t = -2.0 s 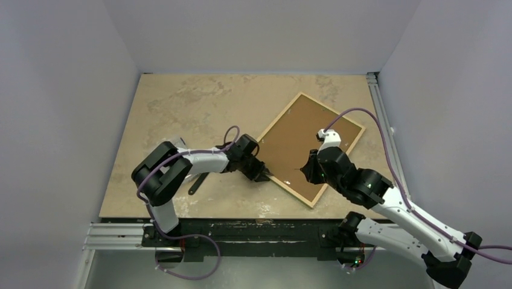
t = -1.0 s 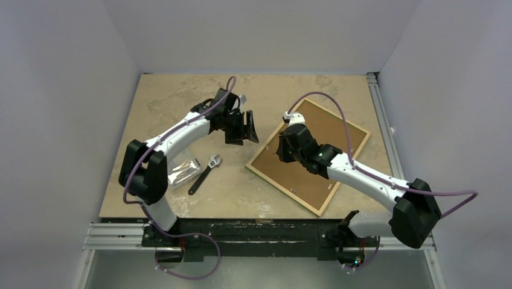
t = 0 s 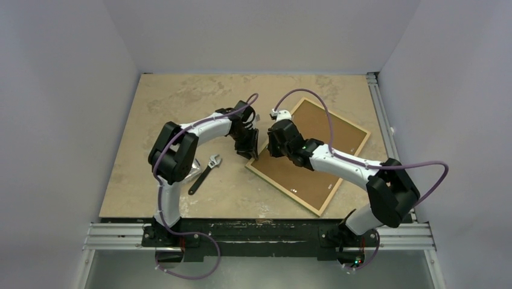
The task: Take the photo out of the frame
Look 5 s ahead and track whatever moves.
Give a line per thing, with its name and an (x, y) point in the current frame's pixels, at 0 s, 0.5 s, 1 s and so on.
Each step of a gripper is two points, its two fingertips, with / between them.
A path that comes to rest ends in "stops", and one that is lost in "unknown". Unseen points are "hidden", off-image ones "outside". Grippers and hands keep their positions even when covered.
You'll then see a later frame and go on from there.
yellow-handled screwdriver: hidden hidden hidden hidden (228, 185) (207, 189) (208, 188) stops
robot's left gripper: (253, 159)/(257, 159) (253, 159)/(256, 158) (253, 158)/(256, 158) (239, 137)/(250, 137) (205, 112)/(222, 114) (207, 119)/(223, 122) (204, 118)/(221, 120) (206, 118)/(222, 121) (207, 120)/(224, 123) (225, 126)/(240, 129) (238, 135)/(252, 138)
robot's right gripper: (270, 147)/(272, 147) (268, 142)/(270, 142) (275, 141)/(277, 141) (278, 158)/(280, 158) (221, 186)/(222, 186) (205, 186)/(207, 187) (205, 183)/(213, 185) (207, 181)/(225, 184) (225, 180)/(246, 179) (312, 165)/(328, 176) (335, 174)/(342, 181)

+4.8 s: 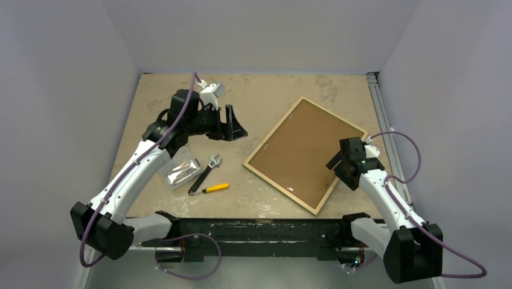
green picture frame: (307, 153) (306, 153) (305, 153) (303, 150) (301, 148) (300, 146) (299, 142) (298, 138) stops
brown backing board: (307, 153) (306, 153) (305, 153) (303, 150) (301, 148) (300, 146) (299, 142) (298, 138) stops
robot's left gripper: (232, 131)/(247, 133) (245, 142)/(259, 147) (261, 154)/(275, 170) (288, 184)/(291, 213) (298, 190)/(296, 213) (302, 184)/(302, 195) (299, 183)/(299, 185) (294, 170)/(295, 174) (291, 171)/(293, 176) (284, 171)/(290, 183) (279, 168)/(287, 183)
robot's right gripper: (332, 169)/(346, 181) (334, 174)/(340, 179) (335, 175)/(336, 176) (333, 170)/(334, 171) (329, 170)/(331, 172) (329, 169)/(330, 170) (328, 163)/(329, 164) (319, 143)/(336, 155) (318, 138)/(325, 146) (320, 139)/(321, 142) (321, 138)/(323, 140)

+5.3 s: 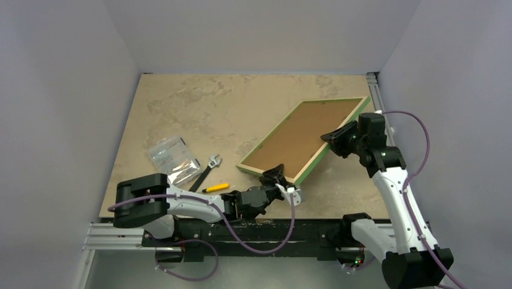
green picture frame: (302, 138) (296, 131) (286, 119) (300, 134) (318, 154) (328, 163) (326, 164) stops
glossy landscape photo: hidden hidden (286, 120) (299, 135) (318, 155) (327, 164) (326, 164) stops
robot's left gripper: (284, 167)/(286, 170) (278, 162)/(280, 166) (258, 140)/(261, 141) (267, 151)/(269, 150) (288, 174)/(289, 172) (280, 177)/(285, 173) (267, 176)/(276, 172) (269, 182)/(278, 177) (271, 185)/(283, 179) (278, 183)/(281, 181) (275, 185)/(278, 183)
robot's right gripper: (324, 138)/(325, 141) (332, 121)/(350, 136) (344, 138)/(362, 150) (339, 144)/(359, 156) (339, 146)/(358, 158) (339, 149)/(358, 160) stops

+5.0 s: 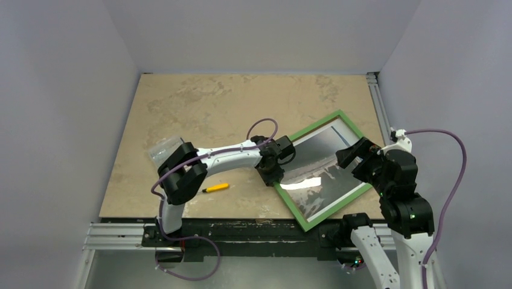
green picture frame: (323, 168) (324, 167) (325, 168) (326, 170) (326, 170) (325, 170) (321, 167) (305, 145) (277, 122) (260, 118) (261, 116)
robot's left gripper: (275, 185)/(278, 183) (275, 178)/(279, 176) (283, 167)/(284, 167) (271, 173)/(275, 171) (246, 153)/(256, 150) (239, 152)/(249, 149) (238, 152)/(247, 149) (230, 148)/(238, 145) (200, 128)/(211, 126) (202, 131)/(213, 130) (206, 132)/(216, 131)
robot's right gripper: (338, 151)/(357, 162) (339, 152)/(358, 163) (320, 161)/(338, 168) (313, 165)/(329, 170) (279, 192)/(299, 188) (273, 190)/(280, 187) (272, 184)/(274, 183) (262, 159)/(264, 158) (231, 140)/(234, 138) (213, 130)/(215, 129) (213, 126)/(215, 125)

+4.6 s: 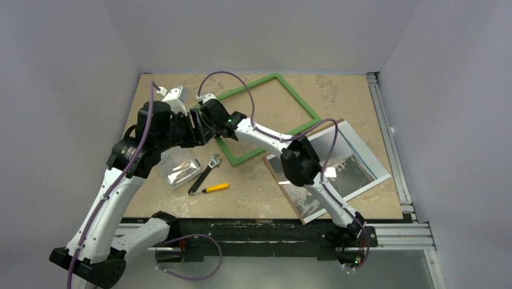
robot's left gripper: (204, 133)/(214, 132) (207, 134)/(217, 133) (210, 136)/(221, 136) (247, 158)/(258, 158) (281, 175)/(292, 173) (298, 170)/(308, 168) (290, 173)/(301, 171) (287, 171)/(297, 168) stops
robot's right gripper: (211, 130)/(214, 129) (216, 123)/(218, 122) (225, 127)/(242, 122) (295, 179)/(313, 183) (348, 166)/(354, 176) (379, 182)/(380, 185) (382, 186)/(382, 186) (382, 176)/(385, 186) (380, 165)/(385, 180) (374, 160)/(379, 174) (369, 158)/(372, 166)

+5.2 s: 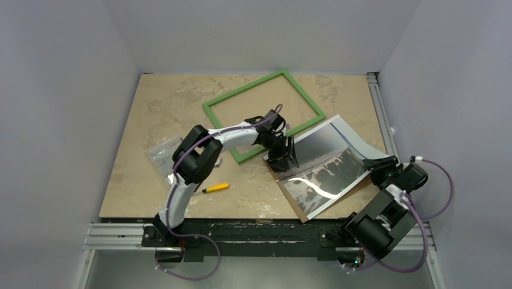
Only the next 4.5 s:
robot's left gripper: (287, 170)/(298, 166) (289, 160)/(301, 158) (295, 188)/(304, 197) (274, 201)/(284, 208) (277, 213)/(281, 209) (284, 210)/(286, 208) (288, 208)/(291, 205) (296, 203)/(298, 201) stops

